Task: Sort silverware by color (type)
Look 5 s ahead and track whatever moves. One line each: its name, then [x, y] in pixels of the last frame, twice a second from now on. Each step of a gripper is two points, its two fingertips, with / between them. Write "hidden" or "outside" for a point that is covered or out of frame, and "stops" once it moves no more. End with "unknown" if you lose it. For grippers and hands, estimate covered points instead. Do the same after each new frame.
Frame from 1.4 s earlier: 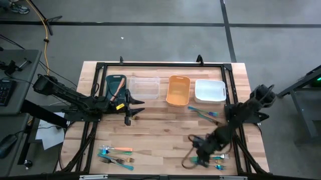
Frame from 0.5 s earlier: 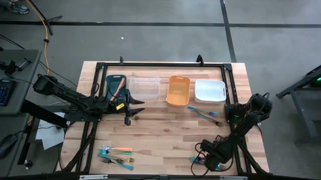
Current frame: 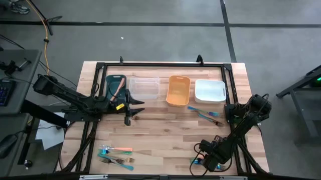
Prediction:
pink-handled fork: hidden hidden hidden hidden hidden [183, 127] [161, 117] [154, 112] [152, 110] [151, 110] [142, 107]
robot's left gripper: [144, 103]/[145, 108] [144, 103]/[145, 108] [144, 103]/[145, 108] [144, 103]/[145, 108] [144, 103]/[145, 108] [144, 103]/[145, 108] [145, 105]/[145, 111] [148, 107]/[148, 112] [154, 108]/[154, 113] [154, 106]/[154, 109] [140, 98]/[140, 101]
robot's right gripper: [209, 155]/[212, 149] [201, 144]/[204, 138] [202, 147]/[204, 140] [201, 148]/[202, 141] [201, 143]/[202, 142] [191, 131]/[191, 129] [157, 118]/[157, 116] [150, 112]/[150, 111] [151, 111]/[151, 110] [151, 113]/[151, 110] [156, 111]/[157, 104]

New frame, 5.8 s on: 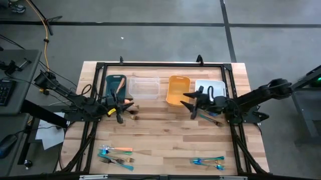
pink-handled fork: [126, 103] [126, 103] [121, 87] [119, 88] [117, 90] [115, 91] stops
robot's left gripper: [133, 99]/[134, 102] [133, 99]/[133, 101] [129, 73]/[131, 75] [117, 71]/[119, 72] [118, 79]/[120, 80] [115, 80]/[119, 83] [126, 75]/[131, 79] [141, 98]/[142, 105] [139, 102]/[140, 110] stops

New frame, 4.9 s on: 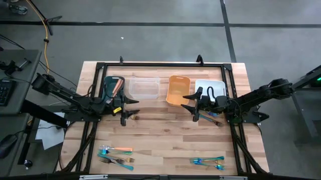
pink-handled fork: [117, 148] [117, 148] [117, 148] [117, 148] [117, 148] [117, 148] [117, 148] [117, 148] [119, 145] [121, 143] [122, 138]
robot's left gripper: [139, 102]/[140, 110] [139, 102]/[140, 110] [140, 111]/[139, 118] [131, 135]/[130, 143] [124, 143]/[122, 150] [123, 143]/[122, 150] [123, 143]/[121, 150] [123, 142]/[121, 149] [125, 134]/[125, 141] [124, 134]/[126, 139] [126, 134]/[126, 136]

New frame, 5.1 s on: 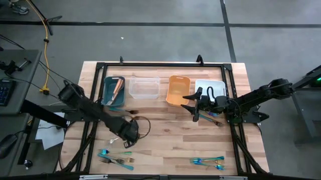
pink-handled fork: [123, 136] [135, 116] [140, 105] [138, 103] [138, 103] [138, 97] [126, 86] [120, 90] [116, 93] stops
robot's left gripper: [128, 132]/[128, 134] [148, 107]/[148, 109] [151, 101]/[151, 103] [150, 101]/[150, 103] [150, 101]/[150, 103] [149, 94]/[150, 96] [124, 74]/[126, 75] [117, 80]/[119, 81] [116, 83]/[119, 85] [131, 76]/[135, 79] [143, 96]/[143, 102]
robot's right gripper: [181, 105]/[182, 98] [181, 105]/[182, 97] [181, 111]/[181, 103] stops

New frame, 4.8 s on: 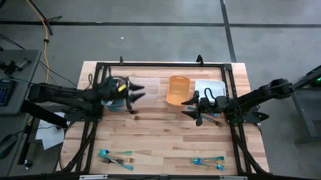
robot's left gripper: [144, 88]/[145, 94] [142, 98]/[142, 104] [143, 99]/[142, 106] stops
robot's right gripper: [181, 111]/[181, 104] [181, 108]/[181, 101] [181, 107]/[181, 100] [181, 107]/[181, 100] [179, 107]/[181, 101] [195, 112]/[199, 106] [195, 115]/[197, 109] [196, 114]/[197, 111] [196, 113]/[196, 113] [189, 114]/[189, 114] [169, 109]/[169, 109]

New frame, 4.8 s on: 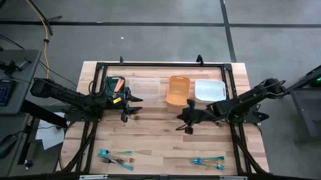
thin gold fork: hidden [170, 105] [164, 104] [160, 104] [159, 104] [152, 102] [140, 98] stops
robot's left gripper: [143, 101]/[142, 107] [143, 100]/[142, 107] [149, 102]/[149, 109] [159, 104]/[159, 111] [163, 107]/[163, 109] [161, 106]/[161, 107] [145, 100]/[145, 100] stops
robot's right gripper: [176, 116]/[176, 116] [168, 103]/[168, 103] [164, 101]/[164, 100] [159, 101]/[159, 101] [159, 101]/[159, 101] [161, 102]/[161, 99] [177, 103]/[178, 99] [183, 105]/[183, 100] stops

